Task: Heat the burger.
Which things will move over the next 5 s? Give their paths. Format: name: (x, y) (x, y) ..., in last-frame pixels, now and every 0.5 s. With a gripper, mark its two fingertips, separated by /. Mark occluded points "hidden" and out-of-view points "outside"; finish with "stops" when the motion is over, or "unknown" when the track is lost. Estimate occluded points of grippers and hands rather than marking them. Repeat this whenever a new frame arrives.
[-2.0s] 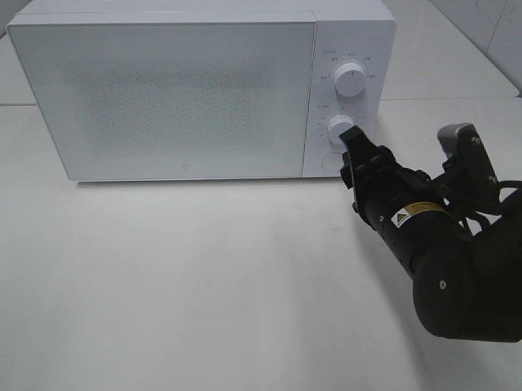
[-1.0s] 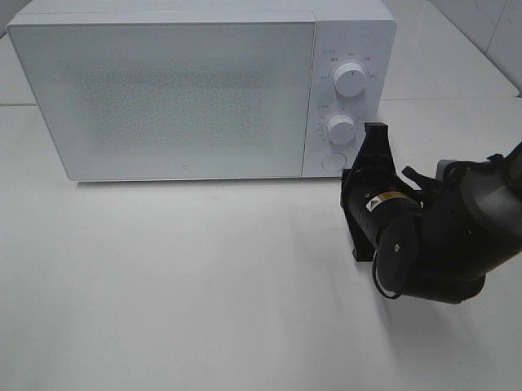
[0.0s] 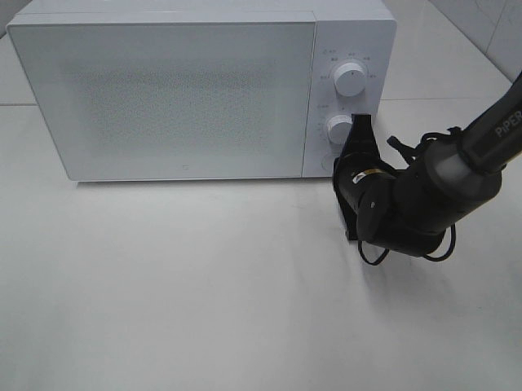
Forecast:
white microwave door: (171, 101) (171, 101) (171, 101) (153, 137) (117, 160) (104, 167) stops
right gripper: (338, 163)/(339, 169) (332, 161)/(333, 168) (330, 160)/(331, 166) (330, 159)/(330, 165) (329, 159)/(330, 165) (329, 161)/(330, 168) (328, 170)/(329, 176) (322, 180)/(325, 186) (327, 198)/(329, 205) (352, 225)/(357, 230) (352, 222)/(357, 234)

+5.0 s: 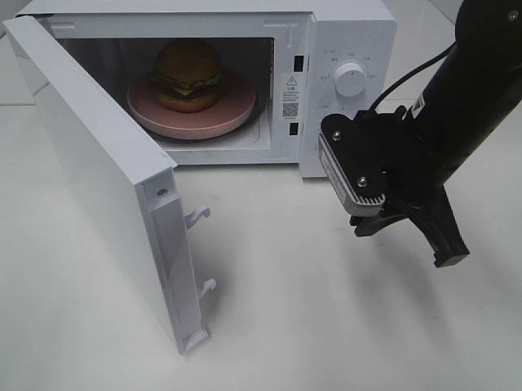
right gripper: (352, 222)/(357, 234) (335, 209)/(341, 211) (317, 196)/(325, 189) (290, 179)/(298, 168) (257, 159)/(264, 148) (238, 154)/(245, 141) (223, 153)/(228, 137) (212, 150)/(216, 132) (207, 146)/(210, 132) (207, 134)/(208, 126) (214, 135)/(215, 129)

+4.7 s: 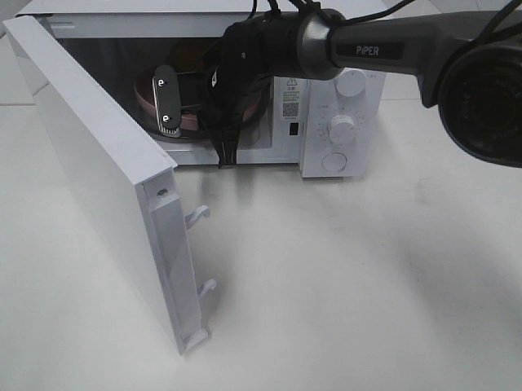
pink plate: (197, 95) (194, 109) (191, 120) (195, 127) (211, 142) (241, 156) (278, 168) (323, 180) (386, 169) (459, 158) (516, 148)
burger: (196, 67) (190, 80) (186, 91) (189, 96) (204, 108) (235, 118) (273, 125) (314, 132) (377, 118) (449, 107) (513, 98)
right gripper: (208, 128)/(209, 122) (218, 140)/(219, 134) (228, 149)/(229, 143) (242, 153)/(243, 146) (264, 165)/(264, 157) (295, 186)/(293, 177) (331, 218)/(326, 207) (375, 247)/(366, 230) (436, 245)/(427, 226) (496, 238)/(491, 219) outside

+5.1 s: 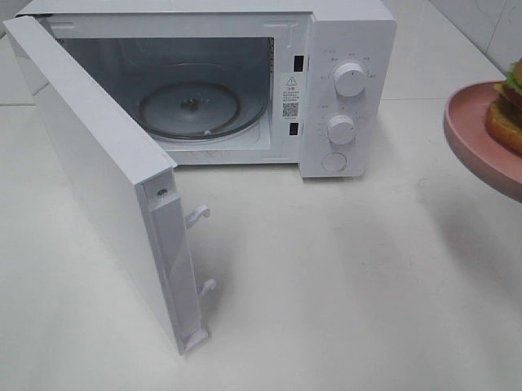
pink plate: (520, 147) (520, 155) hidden hidden hidden hidden hidden (520, 281) stops
right gripper: outside (520, 228)/(520, 212) (520, 281)/(520, 266) (520, 300)/(520, 286) (520, 313)/(520, 298) (519, 313)/(520, 298) (506, 305)/(516, 292) (492, 296)/(511, 285) (483, 295)/(503, 289) outside outside

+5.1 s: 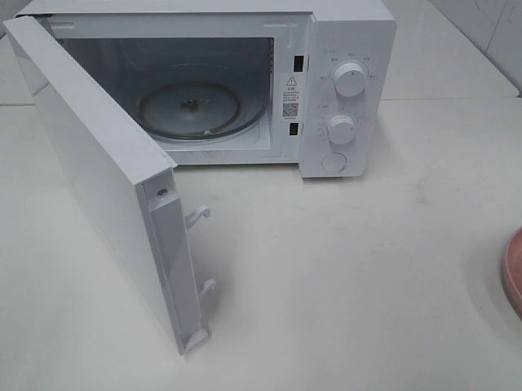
white microwave door: (104, 167) (104, 167) (104, 167) (104, 167) (104, 167) (104, 167) (104, 167) (104, 167) (104, 167) (118, 160) (146, 142)
left gripper: outside outside outside outside outside outside outside outside outside (49, 136)/(51, 184) (134, 126)/(145, 166)

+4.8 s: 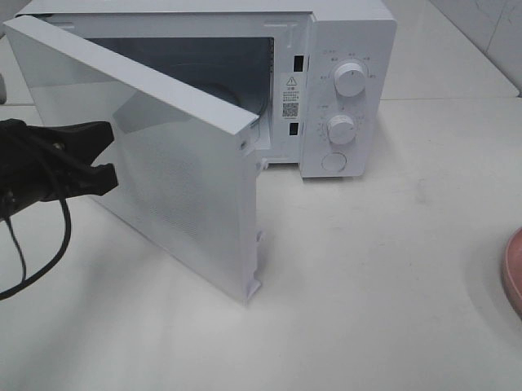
white microwave door: (139, 150) (157, 129) (169, 112) (171, 106) (171, 102) stops
left gripper: (109, 132)/(114, 175) (171, 116)/(191, 151) (225, 98)/(257, 125) (259, 88)/(297, 110) (270, 89)/(310, 109) (264, 88)/(304, 107) (277, 136)/(297, 165) (251, 207)/(255, 257) (117, 167)/(132, 234) (7, 102)/(34, 176) outside

